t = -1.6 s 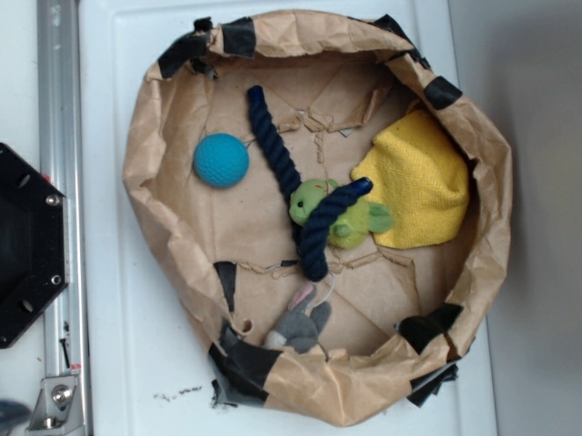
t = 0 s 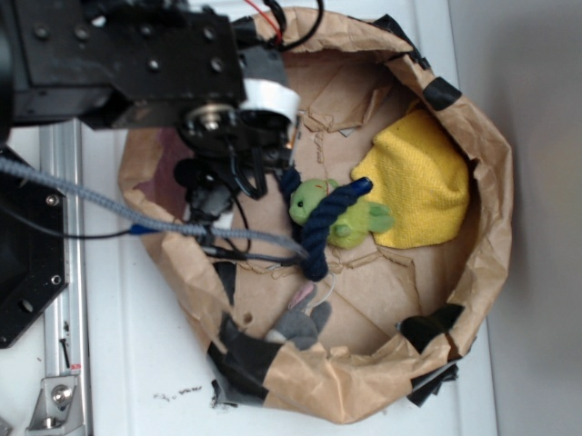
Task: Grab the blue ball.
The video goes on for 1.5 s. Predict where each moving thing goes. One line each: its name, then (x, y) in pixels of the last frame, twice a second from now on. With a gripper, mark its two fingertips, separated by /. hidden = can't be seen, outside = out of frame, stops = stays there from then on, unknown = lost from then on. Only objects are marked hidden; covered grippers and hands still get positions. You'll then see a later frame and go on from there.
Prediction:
blue ball: hidden (229, 158) (231, 157) (248, 141)
robot's right gripper: (246, 110)/(231, 192) (233, 99)/(216, 176) (229, 105)/(220, 159) (250, 102)/(244, 149)

